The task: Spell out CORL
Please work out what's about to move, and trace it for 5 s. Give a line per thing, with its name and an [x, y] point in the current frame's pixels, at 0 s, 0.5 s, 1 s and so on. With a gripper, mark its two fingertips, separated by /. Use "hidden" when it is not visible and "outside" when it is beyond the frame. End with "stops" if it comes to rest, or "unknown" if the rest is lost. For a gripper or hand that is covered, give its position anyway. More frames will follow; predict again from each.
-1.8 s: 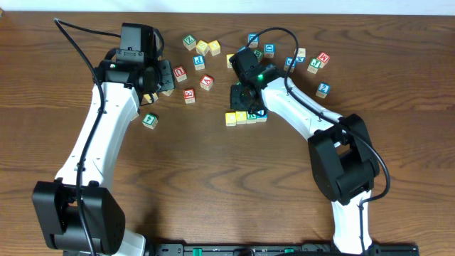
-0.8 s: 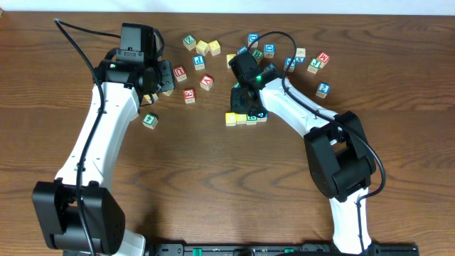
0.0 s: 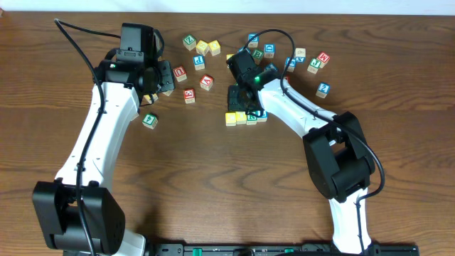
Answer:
robot's right gripper: [239, 104]/[239, 104] [240, 106]/[240, 106] [240, 106]/[240, 106] [240, 107]/[240, 107] [240, 107]/[240, 107] [240, 108]/[240, 108] [239, 109]/[239, 109] [239, 108]/[239, 108] [253, 102]/[253, 102] [252, 103]/[252, 103] [259, 98]/[259, 98]

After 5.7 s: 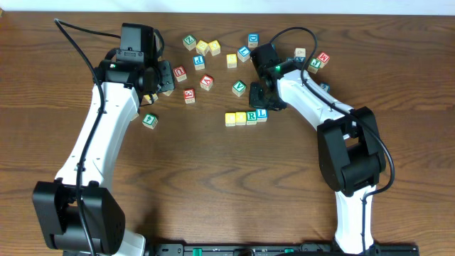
robot's right gripper: [262, 104]/[262, 104] [262, 104]/[262, 104] [262, 107]/[262, 107] [259, 106]/[259, 106] [257, 107]/[257, 107] [260, 102]/[260, 102] [275, 107]/[275, 107] [274, 110]/[274, 110] [271, 111]/[271, 111] [270, 110]/[270, 110] [271, 116]/[271, 116]

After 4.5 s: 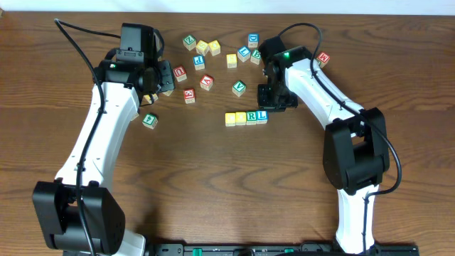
robot's left gripper: [159, 78]/[160, 78] [159, 78]/[160, 78] [159, 78]/[160, 78] [159, 78]/[160, 78] [149, 74]/[151, 74] [106, 69]/[122, 66] [92, 77]/[130, 68] stops
robot's right gripper: [270, 110]/[270, 110] [271, 116]/[271, 116] [269, 116]/[269, 116] [268, 116]/[268, 116] [281, 102]/[281, 102] [295, 73]/[301, 73] [292, 64]/[329, 66] [292, 65]/[332, 68] [294, 68]/[334, 69] [302, 45]/[346, 42] [334, 39]/[381, 37]

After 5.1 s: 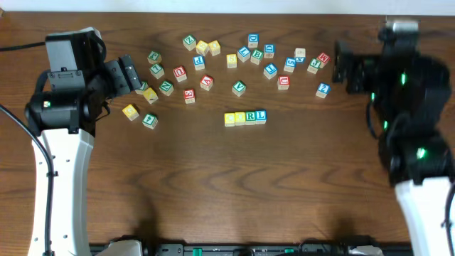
robot's left gripper: [92, 77]/[130, 68] [92, 77]/[130, 68] [92, 77]/[130, 68] [92, 77]/[130, 68] [92, 77]/[130, 68] [92, 77]/[130, 69] [66, 95]/[109, 83] [79, 134]/[118, 122] [92, 149]/[128, 139] [96, 153]/[132, 143] [96, 153]/[132, 143]
robot's right gripper: [336, 48]/[383, 46] [334, 117]/[377, 114] [330, 139]/[371, 136] [321, 147]/[359, 143] stops

